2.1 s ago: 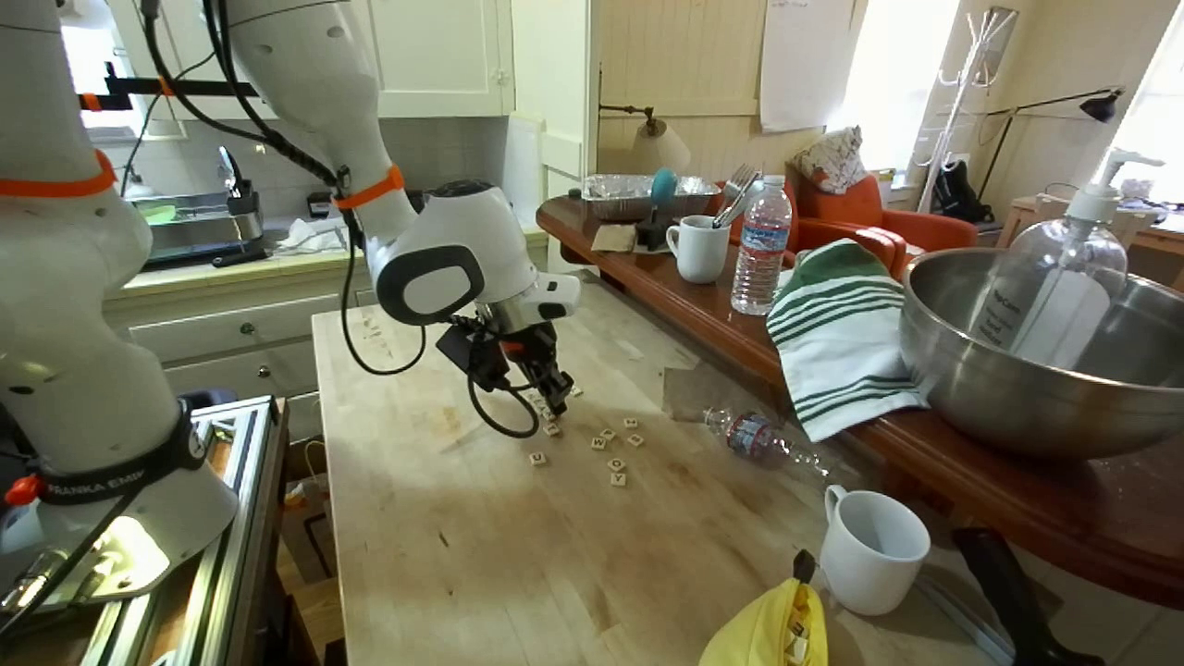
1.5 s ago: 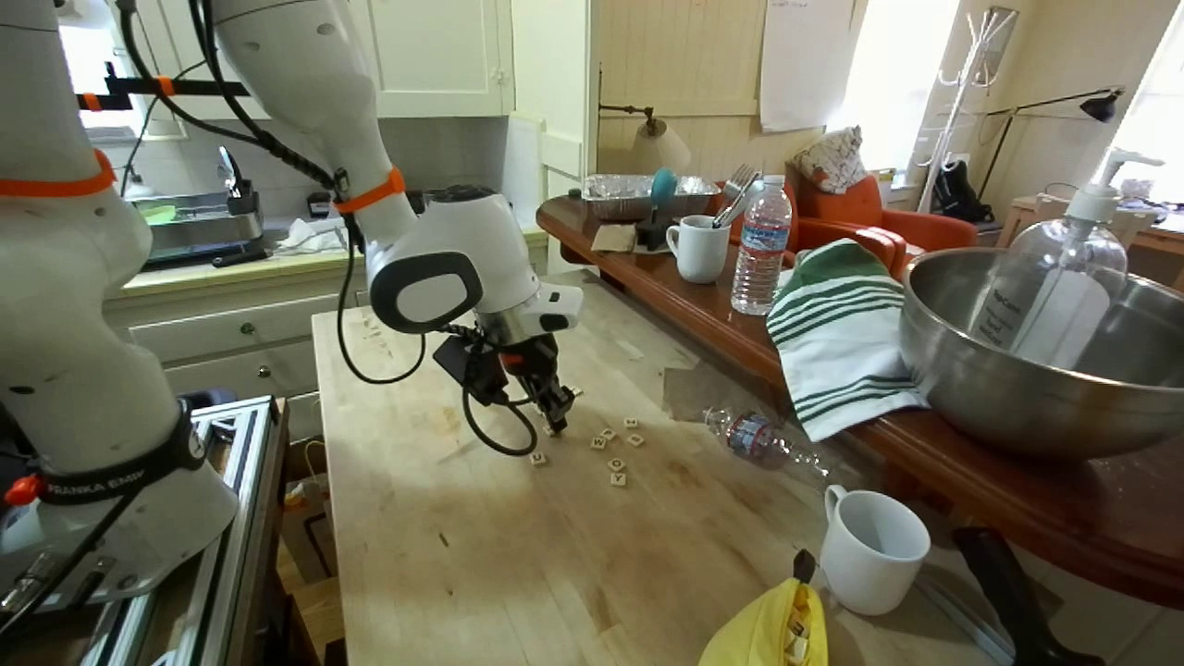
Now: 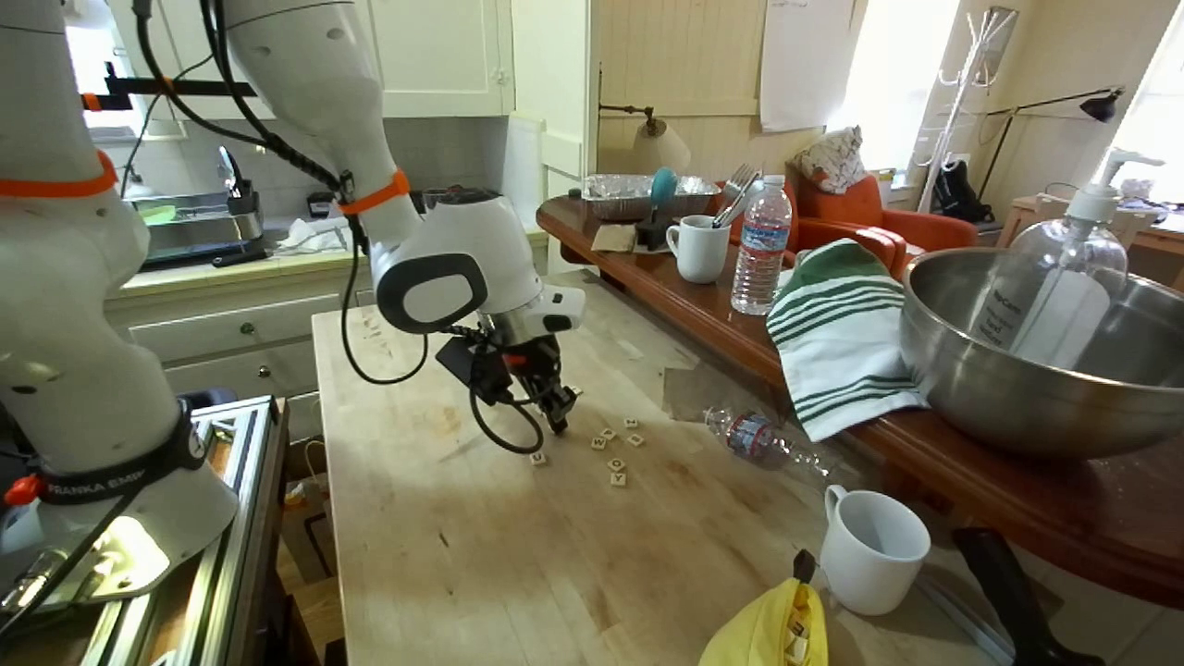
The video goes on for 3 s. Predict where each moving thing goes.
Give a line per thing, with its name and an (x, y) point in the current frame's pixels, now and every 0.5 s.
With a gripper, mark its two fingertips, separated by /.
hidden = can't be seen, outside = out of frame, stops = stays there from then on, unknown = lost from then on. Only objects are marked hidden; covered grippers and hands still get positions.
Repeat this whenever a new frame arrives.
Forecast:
gripper: (561, 427)/(560, 427) (562, 423)/(562, 423) (561, 420)/(561, 420) (561, 419)/(561, 419) (563, 413)/(563, 413) (559, 395)/(558, 395) (535, 392)/(515, 378)

